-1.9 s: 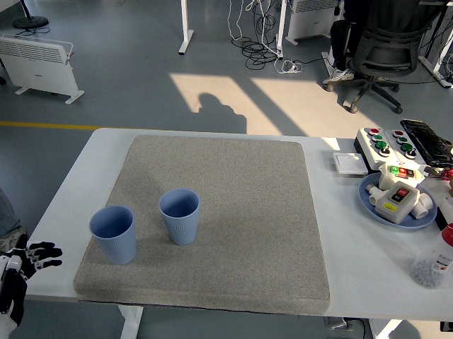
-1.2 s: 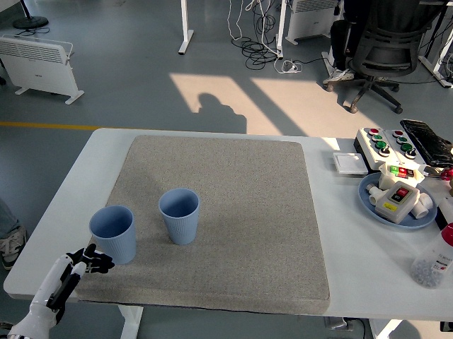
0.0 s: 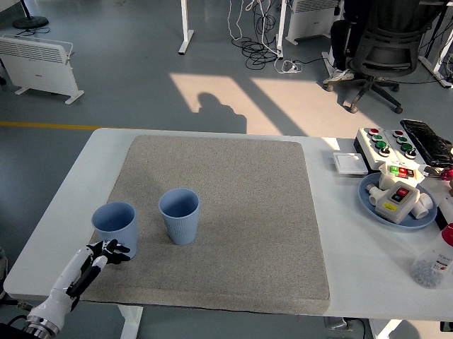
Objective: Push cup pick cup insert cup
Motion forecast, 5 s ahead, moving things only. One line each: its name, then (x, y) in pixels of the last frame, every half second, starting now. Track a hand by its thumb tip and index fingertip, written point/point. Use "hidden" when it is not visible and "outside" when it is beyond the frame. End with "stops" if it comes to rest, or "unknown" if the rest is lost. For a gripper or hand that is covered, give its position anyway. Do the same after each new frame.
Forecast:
blue ribbed cup: (116, 230) (117, 226) (119, 220) (121, 211) (124, 204) (126, 198) (128, 193) stops
white and black robot hand: (115, 241)/(128, 250) (120, 238)/(132, 246) (124, 233)/(136, 241) (124, 222)/(135, 229) (127, 212)/(137, 220) (132, 205)/(141, 213) (134, 200)/(143, 208) (132, 199)/(141, 208) (114, 178)/(125, 185) (155, 178)/(155, 170) (177, 220)/(189, 167)

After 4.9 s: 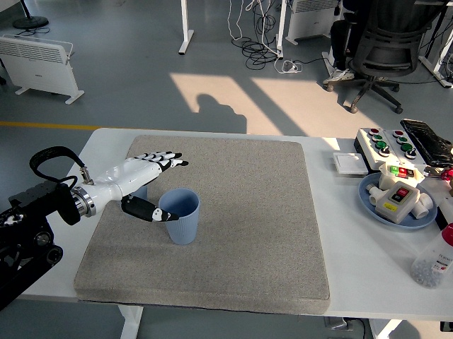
blue ribbed cup: (180, 215) (180, 215) (182, 215) (179, 215) (175, 216) (173, 205) (151, 175) (127, 157) (123, 160) (126, 176) (127, 184)
white and black robot hand: (177, 218)/(187, 163) (179, 230)/(199, 182) (180, 228)/(200, 188) (176, 226)/(195, 189) (171, 226)/(191, 189) (169, 216)/(190, 178) (147, 186)/(169, 147) (124, 168)/(144, 129) (120, 171)/(139, 133) (126, 177)/(140, 134) (139, 153)/(139, 106)

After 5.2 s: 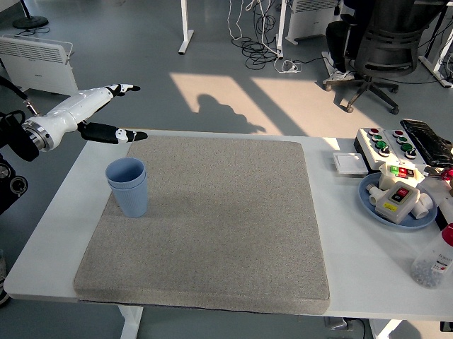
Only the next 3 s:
white and black robot hand: (146, 136)/(139, 88) (97, 88)/(106, 88) (32, 149)/(61, 153) (39, 181)/(70, 183) stops

